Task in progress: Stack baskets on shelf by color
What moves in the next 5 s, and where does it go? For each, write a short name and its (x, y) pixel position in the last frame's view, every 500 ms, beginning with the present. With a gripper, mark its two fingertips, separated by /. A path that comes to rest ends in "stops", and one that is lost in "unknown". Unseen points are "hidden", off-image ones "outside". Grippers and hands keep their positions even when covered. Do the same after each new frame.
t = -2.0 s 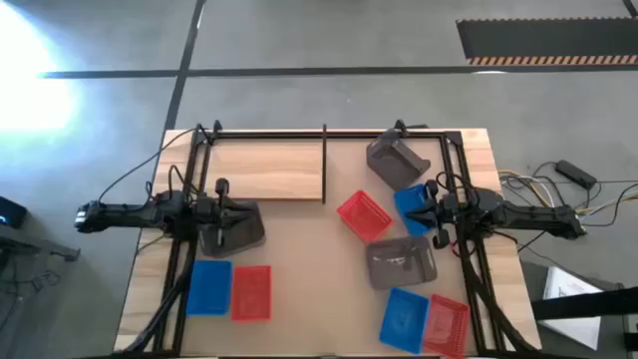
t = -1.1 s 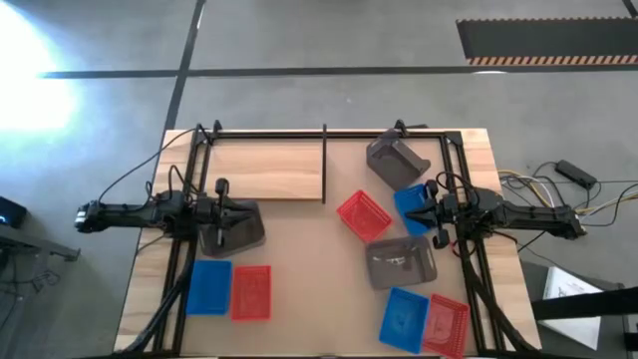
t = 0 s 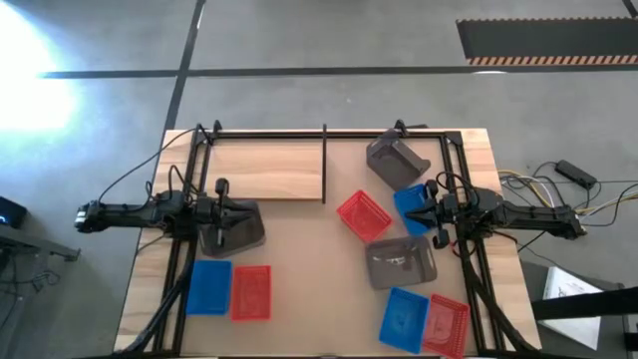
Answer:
gray translucent basket: (231, 228) (231, 228) (231, 228) (231, 228) (231, 228) (231, 228) (236, 230) (263, 233) (290, 236) (296, 233) (292, 229)
robot's left gripper: (254, 212)/(254, 217) (254, 212)/(254, 217) (253, 210)/(252, 214) (254, 210)/(253, 215) (253, 218)/(253, 224) (240, 235)/(244, 247) (270, 245)/(271, 246) (318, 242)/(320, 249) (279, 244)/(271, 257) (263, 245)/(256, 256) (272, 257)/(272, 257)

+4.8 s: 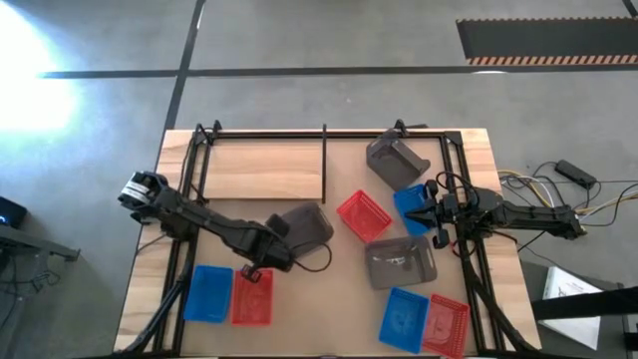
gray translucent basket: (300, 231) (285, 221) (285, 182) (294, 171) (302, 163) stops
robot's left gripper: (274, 249)/(272, 253) (276, 260)/(276, 260) (280, 208)/(280, 208) (298, 185)/(298, 185) (308, 184)/(308, 184) (307, 185)/(307, 186) (303, 178)/(303, 188) (285, 184)/(285, 196) (274, 252)/(272, 265) (252, 297)/(252, 310) (261, 325)/(261, 338)

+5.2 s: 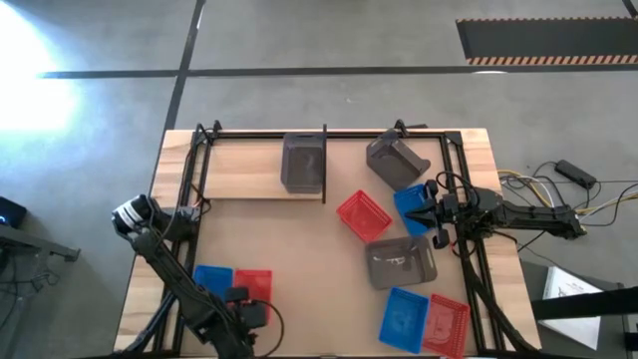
red plastic basket: (252, 297) (252, 293) (250, 286) (253, 225) (257, 181) (259, 169) stops
robot's left gripper: (254, 322)/(256, 335) (249, 316)/(250, 323) (254, 312)/(254, 312) (254, 254)/(254, 254) (260, 194)/(260, 194) (261, 187)/(261, 187) (259, 180)/(260, 188) (251, 214)/(250, 225) (228, 295)/(228, 308) (206, 317)/(208, 330) (206, 309)/(207, 318)

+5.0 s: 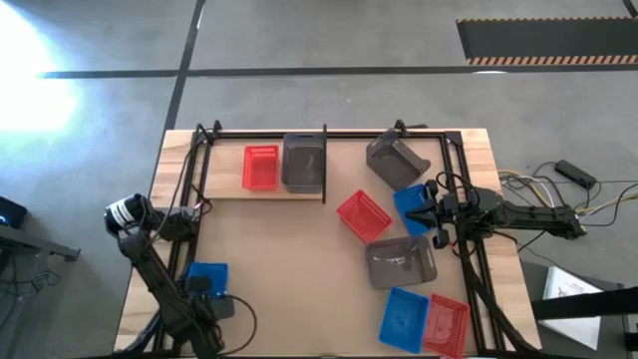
blue plastic basket: (205, 290) (217, 276) (235, 220) (226, 168) (215, 167) (219, 172) (219, 173) (218, 173) (224, 172) (229, 171) (231, 169)
robot's left gripper: (206, 309)/(207, 318) (227, 310)/(227, 310) (241, 234)/(241, 234) (227, 185)/(227, 185) (216, 186)/(216, 186) (220, 190)/(220, 190) (224, 190)/(224, 192) (226, 187)/(225, 195) (226, 189)/(226, 193) (226, 190)/(226, 191) (233, 190)/(233, 190)

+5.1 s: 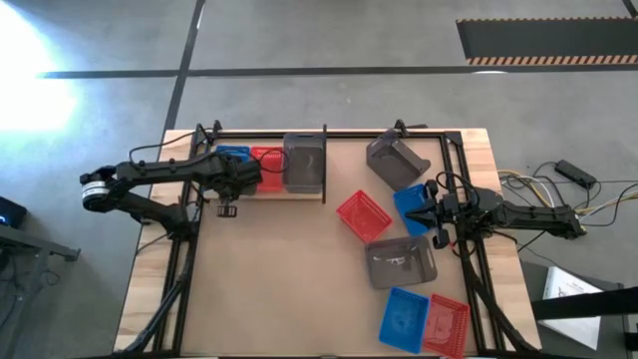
gray translucent basket: (401, 262) (401, 262) (401, 262) (401, 262) (401, 262) (401, 262) (395, 259) (382, 250) (361, 226) (304, 143) (298, 140)
red plastic basket: (365, 216) (365, 216) (365, 216) (365, 216) (365, 216) (365, 216) (363, 212) (358, 202) (354, 194) stops
robot's left gripper: (233, 190)/(233, 190) (232, 187)/(232, 190) (230, 182)/(231, 190) (230, 170)/(234, 181) (307, 226)/(304, 240) (357, 272)/(350, 281) (375, 265)/(368, 274) (363, 276)/(363, 276) (351, 267)/(351, 267) (310, 177)/(310, 177) (298, 168)/(298, 168)

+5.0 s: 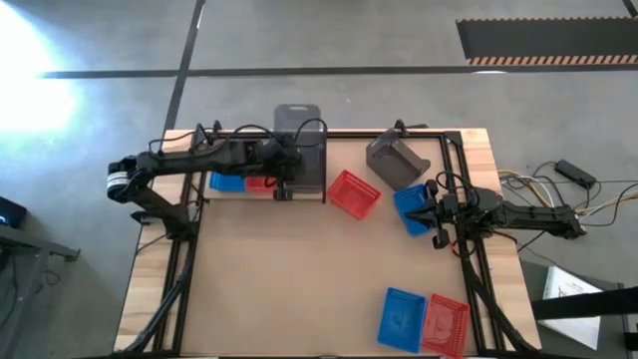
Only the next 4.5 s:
gray translucent basket: (298, 140) (300, 147) (302, 154) (302, 163) stops
robot's left gripper: (298, 168)/(298, 168) (302, 177)/(302, 177) (303, 180)/(303, 180) (307, 179)/(306, 186) (307, 194)/(307, 203) (313, 234)/(313, 243) (292, 215)/(294, 224) (289, 213)/(292, 222) (291, 217)/(294, 225) (292, 227)/(294, 237)
robot's right gripper: (405, 216)/(405, 216) (405, 216)/(405, 216) (405, 216)/(405, 216) (405, 216)/(405, 216) (405, 216)/(405, 216) (405, 214)/(405, 214) (403, 202)/(403, 202) (367, 214)/(367, 214) (367, 215)/(364, 209) (360, 212)/(359, 211)

